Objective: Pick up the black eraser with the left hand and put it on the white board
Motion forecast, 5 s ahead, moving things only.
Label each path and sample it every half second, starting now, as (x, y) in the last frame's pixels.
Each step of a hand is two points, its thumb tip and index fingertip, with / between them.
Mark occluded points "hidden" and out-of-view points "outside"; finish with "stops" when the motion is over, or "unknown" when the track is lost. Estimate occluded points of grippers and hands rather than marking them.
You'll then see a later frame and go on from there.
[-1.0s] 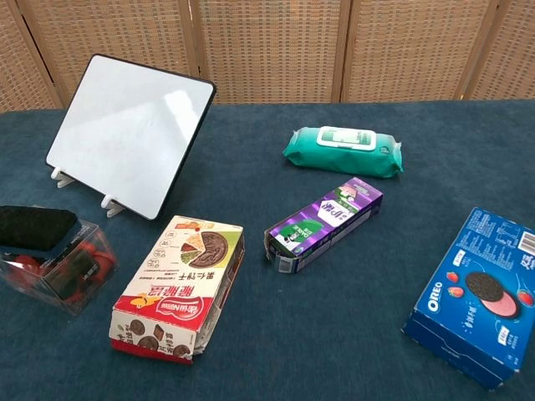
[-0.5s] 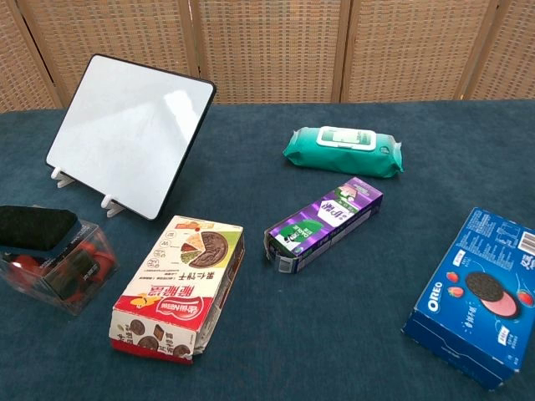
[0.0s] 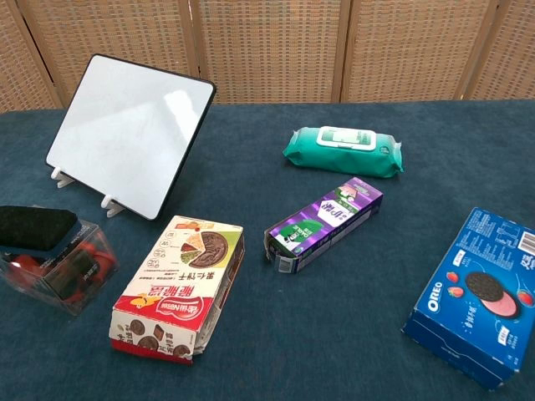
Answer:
black eraser with blue base: (35, 231) (35, 231) (35, 231) (35, 231) (35, 231) (36, 231) (37, 231) (43, 228) (32, 180) (31, 130) (79, 117)
left robot hand: outside outside outside outside (0, 236)/(33, 180) (1, 241)/(36, 190) (5, 246)/(44, 203) (12, 246)/(53, 206) (6, 199)/(38, 160) (17, 150)/(35, 111) (71, 134)/(85, 99)

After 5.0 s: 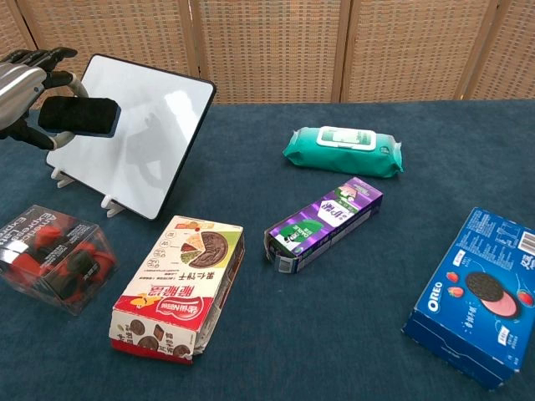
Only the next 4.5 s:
black eraser with blue base: (79, 117) (104, 109) (117, 113) (120, 117) (119, 120) (117, 124) stops
left robot hand: (71, 134)/(85, 99) (97, 127)/(109, 91) (109, 129)/(122, 95) (110, 134)/(125, 99) (110, 137)/(123, 102) (108, 142)/(124, 98) (105, 148)/(122, 86) (104, 145)/(119, 74) (71, 127)/(61, 14) outside

